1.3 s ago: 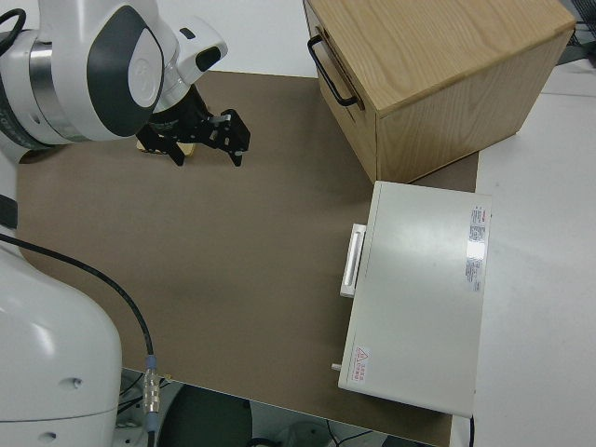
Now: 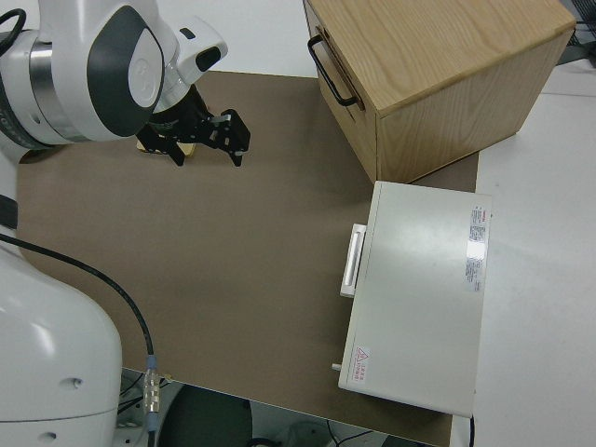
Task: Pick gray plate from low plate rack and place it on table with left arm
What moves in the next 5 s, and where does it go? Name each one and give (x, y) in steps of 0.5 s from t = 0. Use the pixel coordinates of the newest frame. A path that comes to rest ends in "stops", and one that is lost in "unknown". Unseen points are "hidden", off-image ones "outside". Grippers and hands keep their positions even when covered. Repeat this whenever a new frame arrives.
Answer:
gray plate: hidden hidden hidden hidden hidden (4, 218) (10, 225) (16, 232) (21, 237) (26, 239) (32, 241)

